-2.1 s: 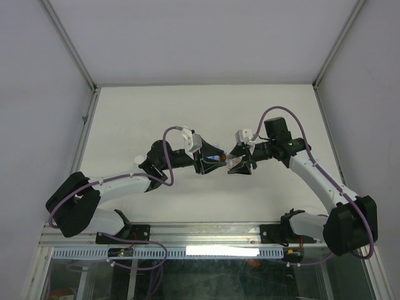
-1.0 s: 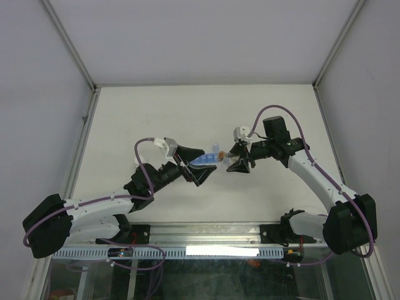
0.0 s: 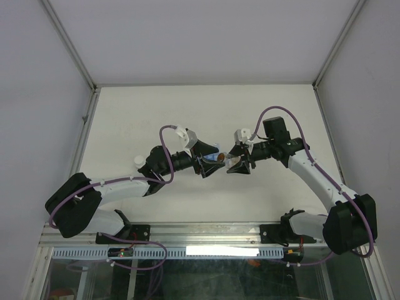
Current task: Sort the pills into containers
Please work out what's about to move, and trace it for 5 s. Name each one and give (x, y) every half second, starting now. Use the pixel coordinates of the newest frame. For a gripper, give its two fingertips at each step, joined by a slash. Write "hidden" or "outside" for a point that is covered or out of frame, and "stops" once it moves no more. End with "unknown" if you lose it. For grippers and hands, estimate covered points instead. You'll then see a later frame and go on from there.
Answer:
clear pill bottle: (231, 161) (232, 159) (232, 156) (234, 153) (235, 152) (235, 155) (235, 157) (235, 156) (236, 152) stops
orange bottle cap: (221, 157) (223, 155) (224, 152) (227, 148) (226, 147) (226, 151) (225, 153) (226, 151) (227, 147) stops
robot's left gripper: (218, 149)/(224, 162) (224, 154)/(225, 157) (220, 149)/(224, 151) (219, 146)/(226, 145) (208, 143)/(220, 146) (209, 148)/(218, 167) (221, 145)/(229, 162) (226, 149)/(228, 155) (225, 144)/(229, 147) (222, 142)/(227, 141) (222, 143)/(228, 141)
robot's right gripper: (226, 170)/(225, 159) (227, 170)/(226, 158) (226, 165)/(226, 155) (226, 161)/(227, 150) (229, 160)/(230, 149) (229, 164)/(229, 153) (229, 166)/(228, 155) (229, 167)/(228, 155) (230, 161)/(231, 150) (229, 157)/(231, 146) (229, 157)/(231, 146)

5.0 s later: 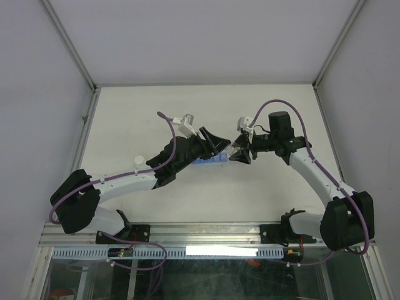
clear pill bottle: (234, 150) (234, 153) (234, 158) (234, 160) (234, 160) (234, 159) (235, 157) (235, 155) (234, 152) stops
orange bottle cap: (227, 146) (226, 149) (224, 154) (224, 156) (224, 156) (224, 156) (225, 153) (226, 150) (222, 143) hidden hidden
robot's left gripper: (222, 144)/(229, 141) (208, 150)/(219, 149) (209, 144)/(216, 163) (221, 144)/(226, 162) (224, 147)/(229, 163) (225, 149)/(229, 161) (227, 153)/(228, 160) (224, 149)/(229, 152) (219, 144)/(225, 143) (206, 132)/(213, 131) (164, 140)/(171, 138)
robot's right gripper: (229, 157)/(230, 146) (228, 160)/(229, 149) (229, 168)/(228, 157) (229, 169)/(227, 158) (229, 169)/(227, 158) (229, 169)/(227, 158) (229, 169)/(228, 158) (228, 166)/(228, 155) (228, 162)/(228, 150) stops

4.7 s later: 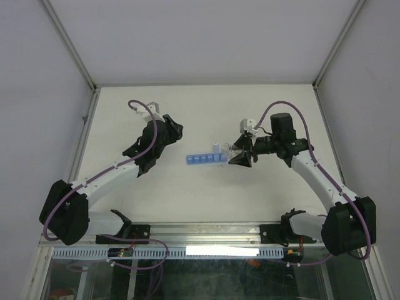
clear pill bottle: (233, 151) (234, 149) (242, 130) (249, 111) (252, 102) (233, 140) (227, 153) hidden hidden hidden hidden
robot's left gripper: (175, 129)/(182, 127) (164, 149)/(170, 147) (164, 141)/(182, 137) (184, 134)/(195, 141) (184, 135)/(193, 147) (179, 141)/(191, 148) (177, 149)/(190, 156) stops
robot's right gripper: (228, 161)/(229, 150) (230, 159)/(230, 149) (233, 157)/(234, 146) (246, 103)/(251, 97) (243, 102)/(246, 93) (230, 149)/(232, 138) (225, 162)/(226, 152) (227, 159)/(228, 149) (228, 161)/(229, 152) stops

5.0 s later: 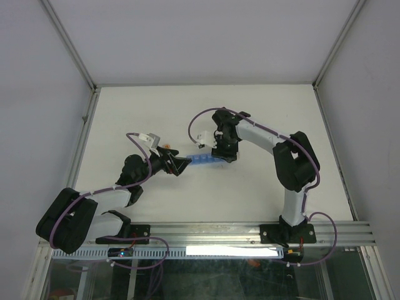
clear pill bottle: hidden hidden (227, 153) (227, 152) (227, 151) (227, 152) (227, 152) (227, 151) (228, 149) (230, 136) (236, 133)
robot's left gripper: (178, 151)/(191, 158) (178, 151)/(191, 158) (178, 151)/(191, 158) (178, 151)/(191, 158) (178, 151)/(191, 158) (178, 151)/(190, 159) (178, 151)/(190, 158) (178, 151)/(190, 159) (177, 150)/(190, 158) (179, 148)/(188, 158) (179, 124)/(191, 128)
robot's right gripper: (229, 161)/(229, 151) (229, 160)/(229, 150) (230, 161)/(229, 151) (230, 160)/(229, 151) (229, 159)/(229, 150) (229, 161)/(229, 151) (229, 160)/(229, 151) (229, 159)/(229, 149) (229, 158)/(230, 149) (225, 148)/(228, 139) (227, 138)/(229, 126)

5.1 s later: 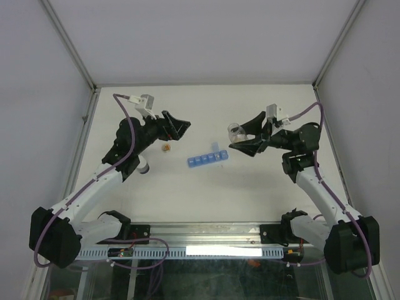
clear pill bottle: (238, 134) (239, 134) (239, 133) (239, 133) (239, 133) (239, 133) (239, 133) (239, 133) (240, 132) (239, 136) (232, 146)
orange bottle cap: (166, 148) (166, 148) (166, 148) (166, 148) (166, 148) (166, 148) (166, 148) (167, 148) (170, 149) (189, 145) (202, 149)
robot's left gripper: (174, 121)/(189, 122) (166, 131)/(182, 131) (163, 141)/(177, 142) (160, 145)/(173, 146) (161, 146)/(172, 147) (161, 147)/(171, 148) (162, 147)/(171, 148) (163, 147)/(171, 148) (167, 148)/(175, 148) (187, 143)/(192, 144) (204, 149)/(204, 150)
robot's right gripper: (229, 142)/(231, 129) (231, 142)/(232, 131) (232, 142)/(233, 130) (232, 141)/(233, 130) (232, 141)/(233, 130) (232, 141)/(233, 130) (232, 141)/(233, 130) (232, 141)/(233, 130) (232, 141)/(233, 130) (233, 143)/(234, 132) (229, 154)/(230, 141)

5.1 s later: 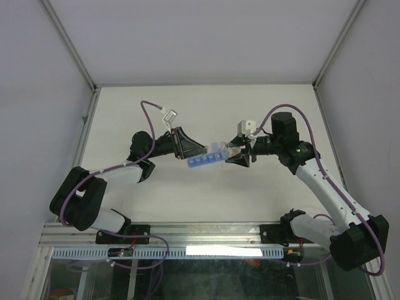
clear pill bottle: (231, 149) (229, 152) (228, 154) (227, 155) (227, 155) (228, 157) (228, 157) (229, 159) (228, 160) (224, 159) (224, 158)
orange bottle cap: (205, 150) (209, 150) (213, 151) (216, 151) (218, 152) (220, 152) (221, 152) (221, 154) (219, 154) stops
robot's left gripper: (207, 149)/(207, 150) (212, 148)/(213, 149) (213, 149)/(215, 151) (215, 149)/(219, 151) (216, 150)/(220, 152) (218, 150)/(222, 153) (219, 148)/(223, 150) (222, 152)/(223, 159) (223, 151)/(223, 160) (220, 146)/(222, 169) (203, 142)/(211, 163)
robot's right gripper: (225, 159)/(226, 147) (221, 165)/(222, 152) (221, 164)/(222, 152) (222, 164)/(223, 152) (222, 164)/(223, 153) (224, 166)/(225, 154) (223, 164)/(225, 153) (223, 170)/(223, 160) (223, 171)/(223, 160) (220, 169)/(219, 158) (220, 169)/(219, 158)

